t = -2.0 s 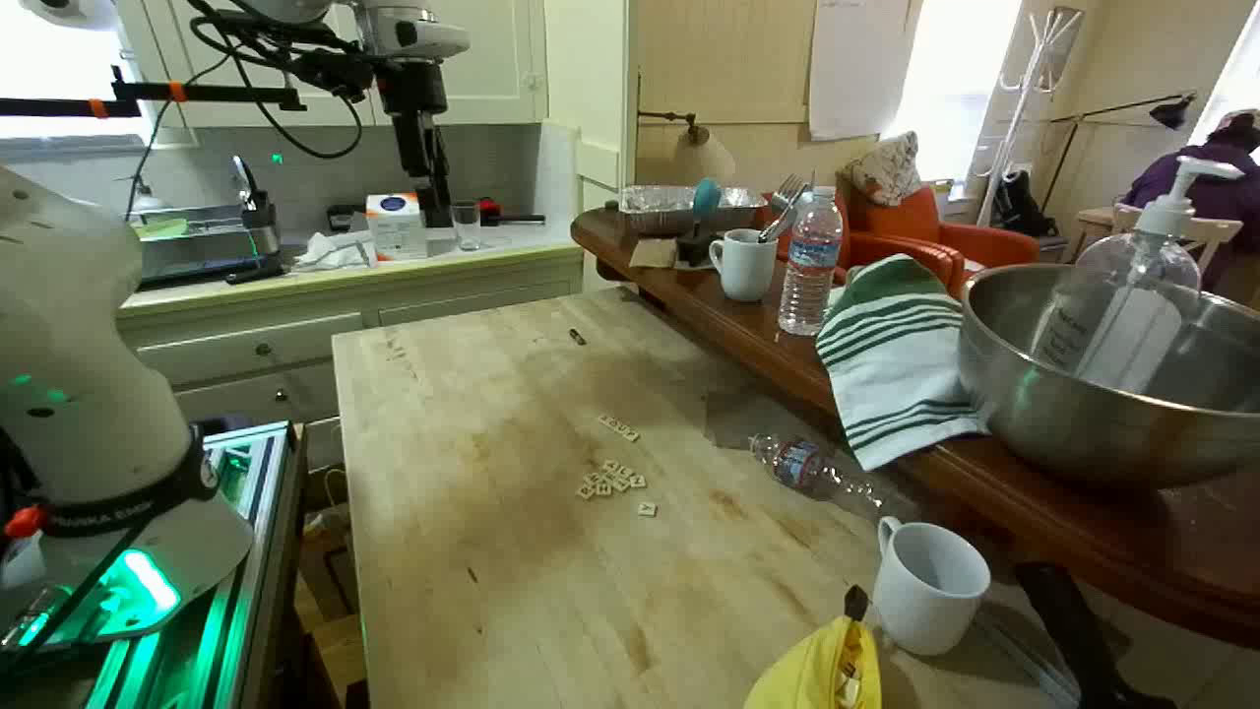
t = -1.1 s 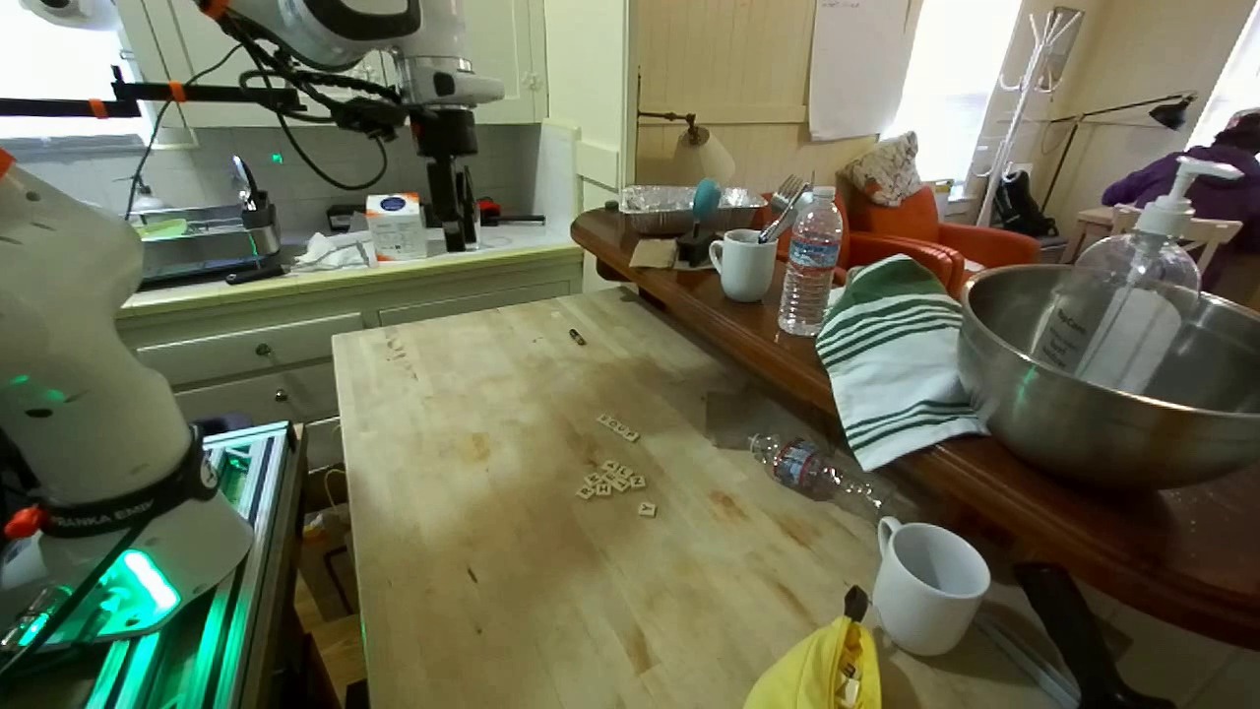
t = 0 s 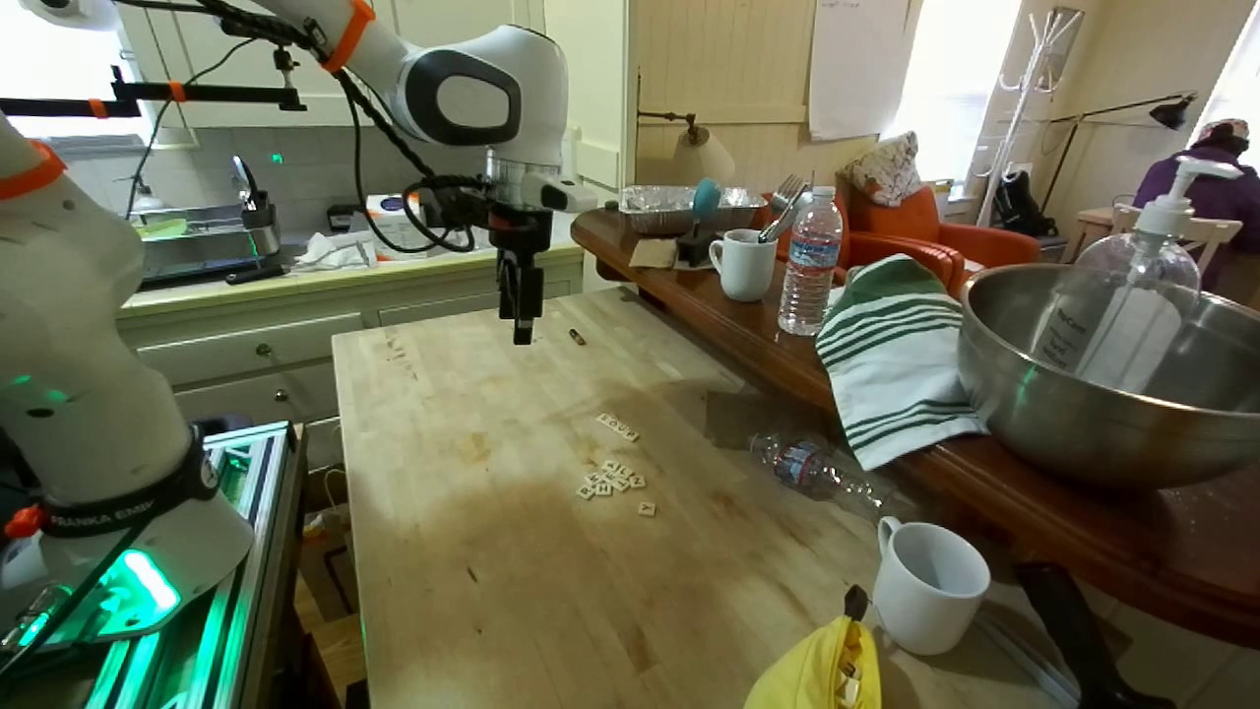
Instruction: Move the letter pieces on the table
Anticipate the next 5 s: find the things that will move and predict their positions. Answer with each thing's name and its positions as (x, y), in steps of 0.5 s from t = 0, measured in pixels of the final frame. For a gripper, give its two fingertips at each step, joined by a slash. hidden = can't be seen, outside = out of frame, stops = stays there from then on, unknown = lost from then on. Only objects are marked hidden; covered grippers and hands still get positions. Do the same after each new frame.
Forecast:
gripper: (524, 344)/(509, 320) (524, 344)/(509, 320) (546, 341)/(530, 316) (563, 350)/(547, 322) (579, 363)/(560, 333) (608, 387)/(578, 359) (613, 389)/(583, 361) (633, 407)/(602, 380) (637, 422)/(622, 410) (636, 425)/(635, 425) (637, 427)/(637, 427)

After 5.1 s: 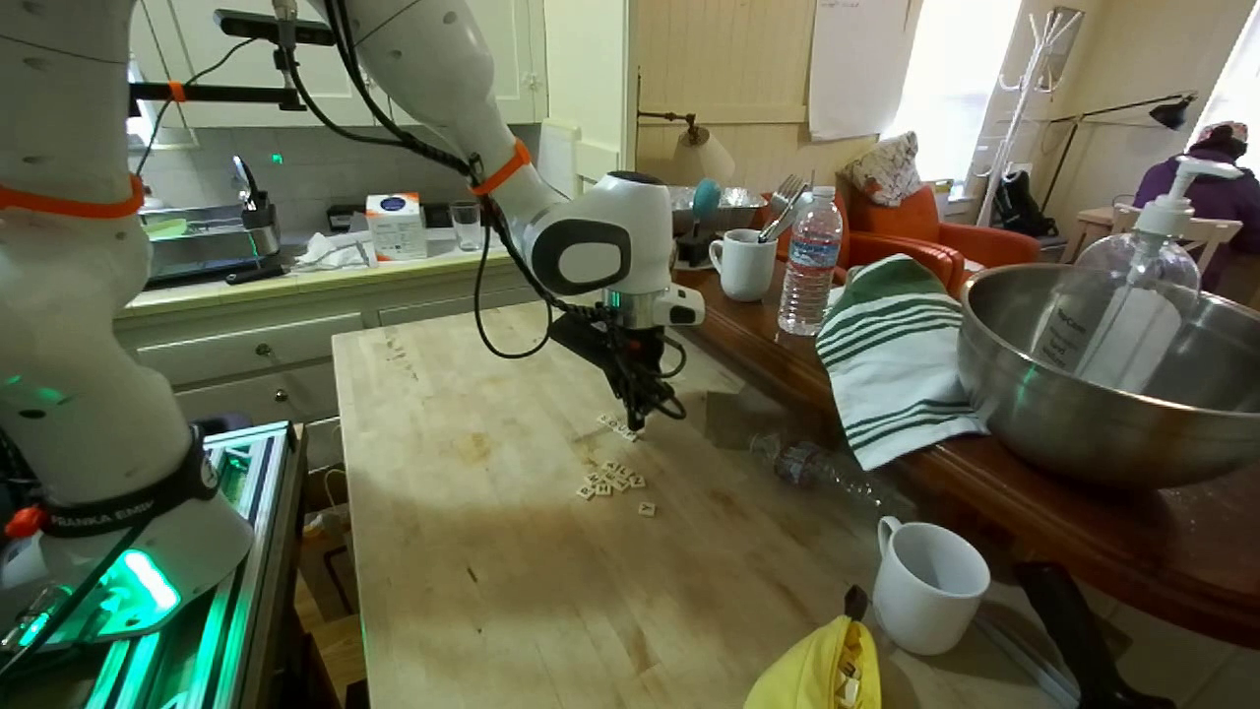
cream letter tile: (632, 435) (633, 436) (635, 440) (644, 460) (652, 477) stops
gripper: (637, 428)/(637, 428) (632, 436)/(632, 436) (638, 443)/(637, 443) (654, 477)/(654, 476) (653, 477)/(653, 476) (652, 457)/(651, 457) (616, 472)/(615, 471) (589, 486)/(588, 486) (585, 490)/(585, 489) stops

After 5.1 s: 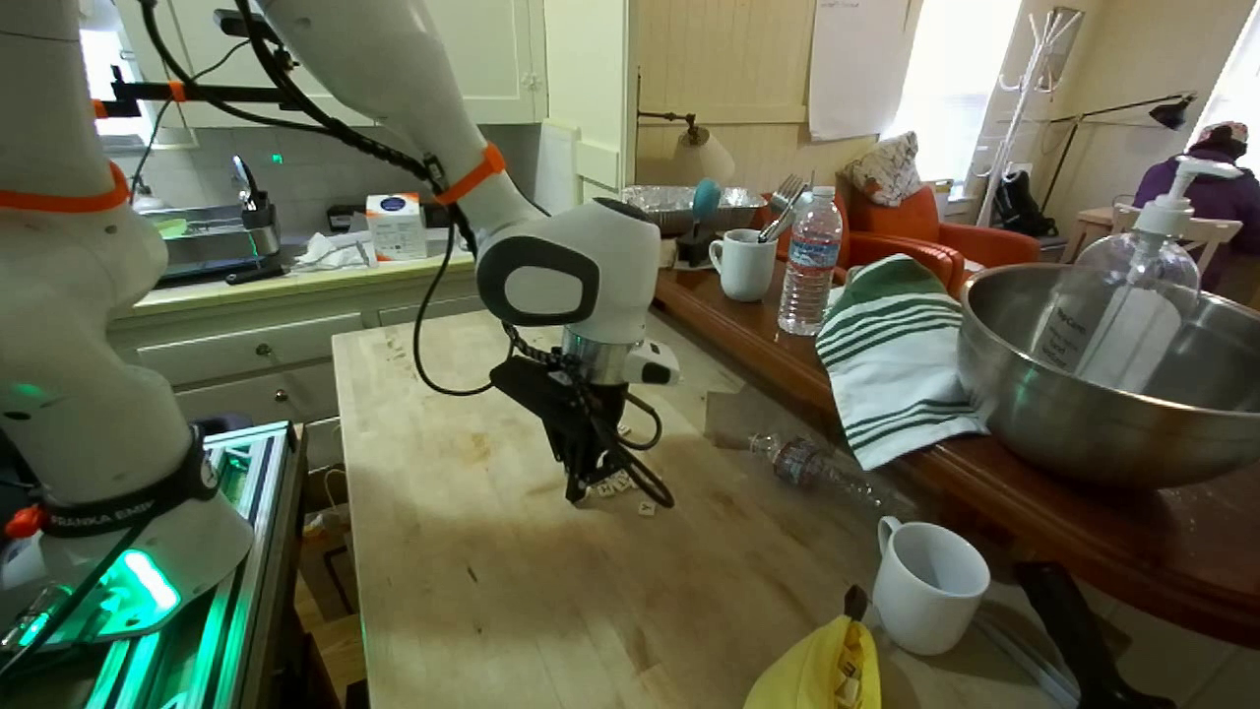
cream letter tile: (575, 496) (565, 491) (567, 471) (583, 454) (605, 449) (622, 447) (629, 446) stops
gripper: (576, 499)/(576, 498) (566, 492)/(566, 492) (567, 471)/(566, 470) (584, 454)/(584, 453) (607, 450)/(607, 449) (623, 446)/(623, 446) (628, 444)/(628, 443) (639, 433)/(639, 433) (640, 440)/(640, 440) (636, 445)/(636, 445) (639, 450)/(639, 450)

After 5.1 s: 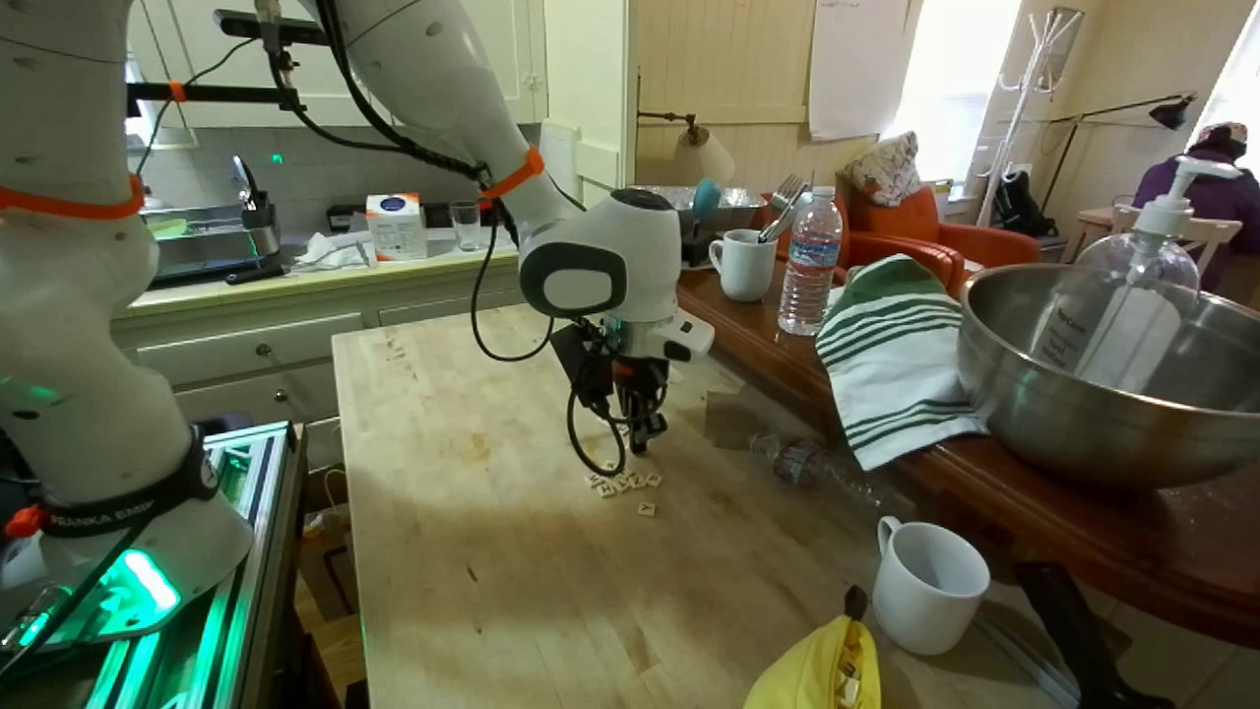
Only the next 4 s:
gripper: (639, 450)/(638, 450) (637, 447)/(637, 447) (637, 444)/(636, 444) (637, 439)/(637, 439) (636, 438)/(636, 437) (636, 438)/(636, 437) (639, 431)/(638, 431) (634, 415)/(625, 401) (633, 411)/(598, 383)

